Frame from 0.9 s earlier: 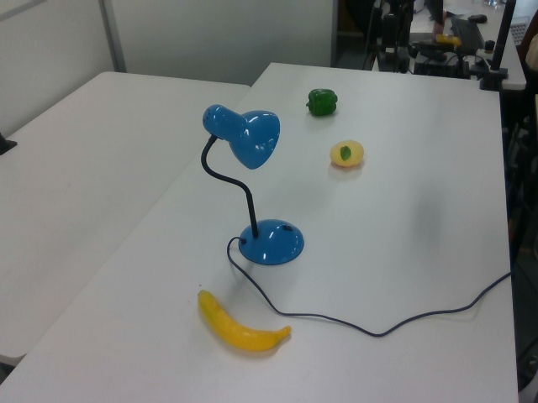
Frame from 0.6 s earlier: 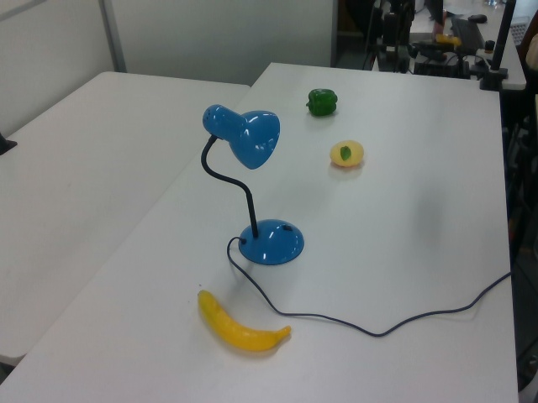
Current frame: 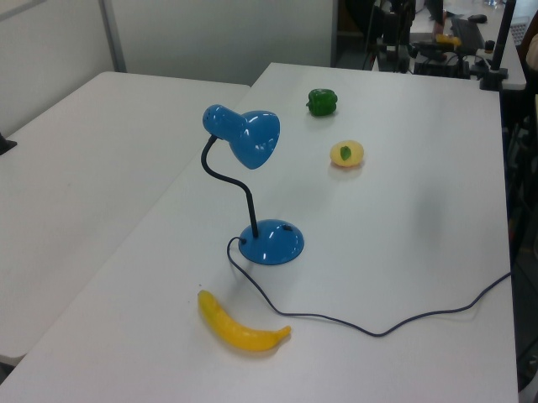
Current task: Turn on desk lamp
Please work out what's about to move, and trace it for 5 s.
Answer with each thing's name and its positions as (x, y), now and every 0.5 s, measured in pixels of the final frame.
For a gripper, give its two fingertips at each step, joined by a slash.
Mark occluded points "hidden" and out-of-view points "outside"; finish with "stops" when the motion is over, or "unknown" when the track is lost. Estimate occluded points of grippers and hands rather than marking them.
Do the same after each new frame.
black robot gripper: (390, 53)/(390, 43) (393, 52)/(393, 48) (392, 57)/(392, 53) (371, 97)/(371, 94) (347, 140)/(347, 137) (319, 182)/(320, 178) (301, 205)/(302, 201) (293, 216)/(294, 213) (288, 223)/(289, 220) (285, 227)/(286, 224) (281, 227)/(281, 224)

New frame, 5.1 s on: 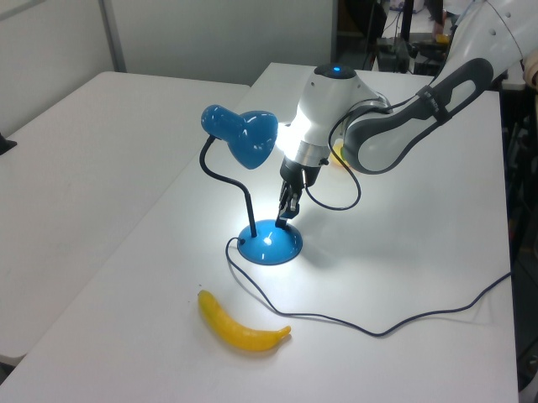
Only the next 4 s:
black robot gripper: (281, 227)/(280, 223) (281, 227)/(280, 223) (297, 209)/(297, 200) (339, 161)/(332, 150) (370, 107)/(363, 93) (386, 80)/(378, 67) (387, 75)/(379, 63) (382, 76)/(378, 64) (379, 73)/(376, 61)

